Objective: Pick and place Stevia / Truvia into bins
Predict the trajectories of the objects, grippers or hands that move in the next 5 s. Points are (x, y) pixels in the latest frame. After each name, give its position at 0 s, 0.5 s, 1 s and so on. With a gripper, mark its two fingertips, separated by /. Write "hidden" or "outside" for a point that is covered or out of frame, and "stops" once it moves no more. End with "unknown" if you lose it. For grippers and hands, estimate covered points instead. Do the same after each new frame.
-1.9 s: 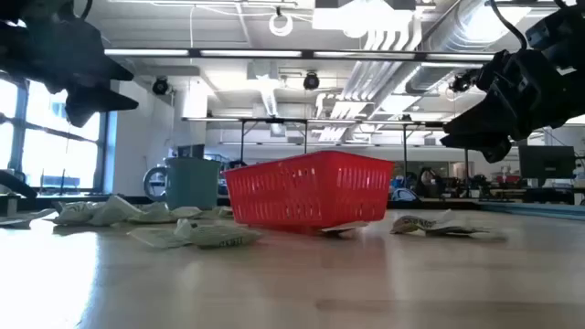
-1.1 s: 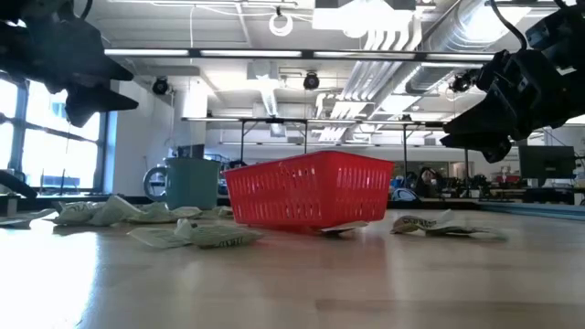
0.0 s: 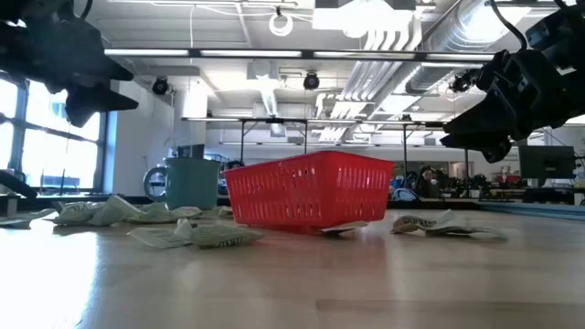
red plastic basket: (309, 190) (309, 190) (309, 190) (309, 190) (309, 190) (309, 190) (303, 192) (295, 194) (290, 194) stops
white sweetener packet: (344, 228) (344, 228) (344, 228) (344, 228) (344, 228) (344, 228) (340, 225) (336, 221) (343, 220) (358, 198) (305, 158)
robot's right gripper: (444, 130)/(439, 142) (439, 130)/(437, 142) (431, 114)/(435, 136) (426, 73)/(426, 96) (473, 116)/(473, 139) (444, 154)/(456, 186) (327, 197)/(359, 224) (323, 210)/(361, 227) (330, 233)/(355, 243) (396, 182)/(396, 182) (300, 151)/(306, 155)

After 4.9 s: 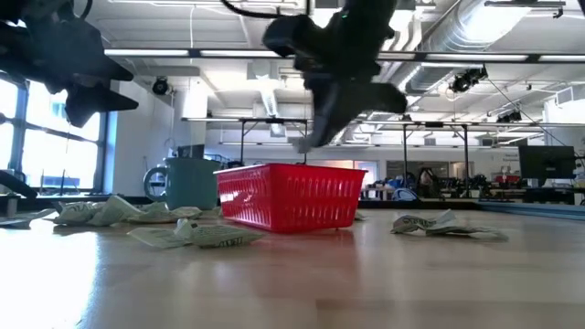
red plastic basket: (290, 196) (290, 196) (290, 196) (301, 196) stops
white sweetener packet: (307, 143) (294, 218) (294, 218) (302, 219) stops
white sweetener packet: (93, 210) (93, 210) (93, 210) (93, 210) (93, 210) (93, 210) (93, 210) (93, 210) (93, 210) (92, 210) (117, 190)
robot's left gripper: (138, 105)/(133, 78) (138, 105)/(133, 78) (138, 105)/(133, 78) (138, 105)/(133, 78) (138, 106)/(133, 78) (151, 79)/(152, 48) (161, 75)/(161, 41) (87, 160)/(111, 148) (77, 198)/(115, 194) (79, 214)/(98, 214) (90, 205)/(91, 205)
robot's right gripper: (313, 146)/(315, 147) (297, 153)/(318, 165) (303, 196)/(304, 197) (292, 140)/(306, 148) (416, 107)/(427, 108) (448, 104)/(454, 107) (511, 127)/(512, 126) outside (558, 181)/(565, 174) (526, 180)/(530, 172) (516, 175)/(522, 168)

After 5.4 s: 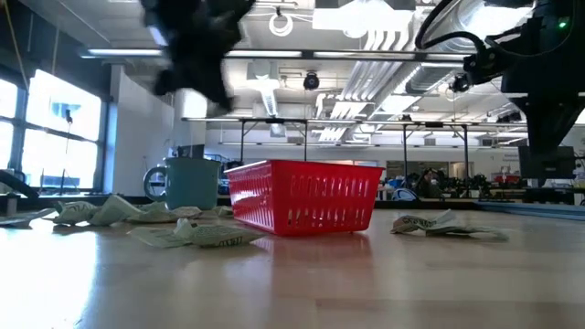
white sweetener packet: (220, 108) (294, 159) (318, 218) stops
white sweetener packet: (459, 229) (459, 229) (459, 229) (459, 229) (450, 223) (416, 178) (375, 119) hidden hidden hidden hidden
white sweetener packet: (26, 218) (26, 218) (26, 218) (26, 218) (26, 218) (26, 218) (26, 218) (27, 218) (29, 218) (46, 205) (122, 143)
white sweetener packet: (439, 220) (439, 220) (439, 220) (439, 220) (428, 217) (420, 219) (420, 226) stops
white sweetener packet: (415, 224) (415, 224) (415, 224) (415, 224) (402, 222) (395, 223) stops
robot's left gripper: (239, 113)/(239, 113) (291, 166)/(299, 155) (232, 116)/(256, 78) (176, 100)/(194, 79) (161, 100)/(175, 85) (147, 92)/(156, 78) (103, 99)/(112, 88) outside (33, 206)/outside (39, 227)/(25, 232) (137, 143)/(137, 143)
robot's right gripper: (537, 164)/(542, 158) (549, 165)/(550, 160) (535, 179)/(507, 179) (507, 240)/(492, 233) (471, 248)/(468, 243) (502, 216)/(502, 216) (325, 123)/(326, 124) (319, 125)/(332, 149) (331, 130)/(344, 155) (340, 133)/(352, 155) (399, 79)/(412, 91)

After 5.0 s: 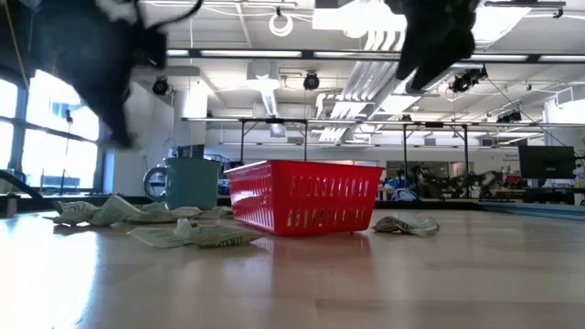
white sweetener packet: (122, 143) (252, 125) hidden hidden hidden hidden hidden hidden hidden hidden hidden
white sweetener packet: (420, 226) (420, 226) (419, 224) (414, 222) (385, 174) (347, 106) hidden hidden hidden hidden hidden
white sweetener packet: (152, 208) (152, 208) (152, 208) (152, 208) (152, 208) (152, 208) (157, 208) (231, 113) hidden hidden hidden
robot's left gripper: (137, 143)/(137, 143) (279, 120)/(279, 117) (240, 134)/(251, 98) (125, 127)/(137, 106) (89, 154)/(96, 150) (141, 194)/(154, 184) (159, 216)/(165, 215) (235, 109)/(235, 108) (278, 111)/(279, 109) (176, 140)/(176, 140) (134, 168)/(154, 158)
robot's right gripper: (399, 79)/(412, 91) (427, 98)/(432, 107) (433, 166)/(406, 165) (437, 239)/(406, 231) (411, 202)/(410, 202) (338, 153)/(339, 163) (327, 114)/(330, 133) (427, 128)/(414, 135) (474, 189)/(454, 193) (488, 194)/(464, 193) (473, 182)/(445, 191)

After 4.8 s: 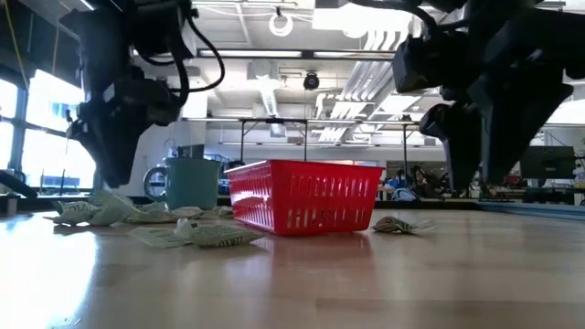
white sweetener packet: (218, 212) (218, 212) (220, 209) (233, 192) hidden hidden hidden hidden hidden hidden hidden
robot's left gripper: (117, 186)/(127, 182) (182, 175)/(204, 165) (215, 209)/(230, 206) (233, 209)/(234, 209) (271, 110)/(272, 108) (256, 141)/(270, 117) (154, 114)/(166, 105) (103, 105)/(112, 105) (113, 163)/(124, 152) (109, 181)/(130, 167) (100, 218)/(109, 217)
robot's right gripper: (488, 183)/(457, 192) (460, 185)/(439, 192) (454, 187)/(439, 194) (452, 190)/(441, 194) (457, 171)/(447, 175) (461, 172)/(439, 179) (409, 226)/(400, 221) (441, 234)/(441, 234) (334, 121)/(335, 121) (315, 116)/(325, 131) (340, 134)/(347, 144)

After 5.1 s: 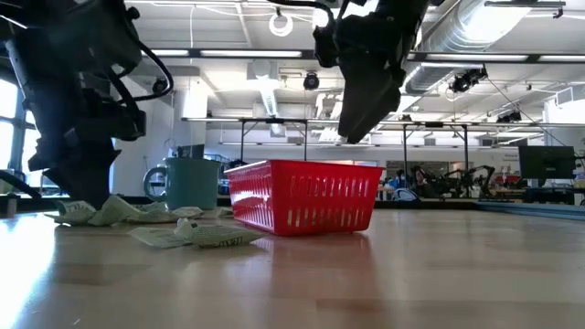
white sweetener packet: (102, 213) (207, 101) hidden hidden hidden hidden hidden hidden hidden hidden hidden
robot's left gripper: (104, 218)/(110, 217) (207, 108)/(207, 108) (263, 154)/(270, 132) (179, 131)/(196, 106) (157, 118)/(173, 103) (162, 117)/(173, 106) (177, 150)/(187, 137) (159, 155)/(167, 143) (161, 154)/(172, 142) stops
robot's right gripper: (342, 135)/(349, 144) (372, 115)/(377, 118) (412, 154)/(402, 153) (369, 205)/(353, 198) (360, 224)/(350, 220) (352, 194)/(352, 195) (303, 120)/(304, 128) (366, 179)/(365, 180) (336, 178)/(331, 178) (357, 200)/(345, 195) (349, 225)/(329, 218)

